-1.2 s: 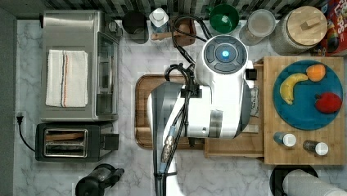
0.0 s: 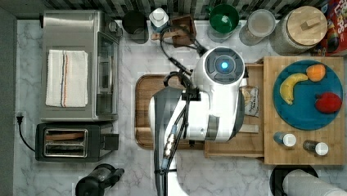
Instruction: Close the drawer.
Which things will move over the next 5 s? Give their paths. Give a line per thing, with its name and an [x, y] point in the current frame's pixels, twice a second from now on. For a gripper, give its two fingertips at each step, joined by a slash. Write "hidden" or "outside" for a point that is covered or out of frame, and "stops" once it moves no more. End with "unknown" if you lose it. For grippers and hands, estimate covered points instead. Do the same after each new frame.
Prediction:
wooden drawer with black handle: [237, 110] [237, 110] [237, 110] [237, 110] [237, 110] [237, 110] [248, 110] [261, 110] [279, 110] [293, 110] [294, 110]
robot gripper: [203, 83]/[206, 89] [191, 94]/[195, 100] [179, 102]/[183, 107] [174, 104]/[178, 109] [174, 104]/[178, 109] [179, 107]/[183, 111] [192, 110]/[197, 114] [208, 112]/[212, 116] [227, 116]/[231, 120] [241, 118]/[245, 122] [242, 117]/[246, 121]

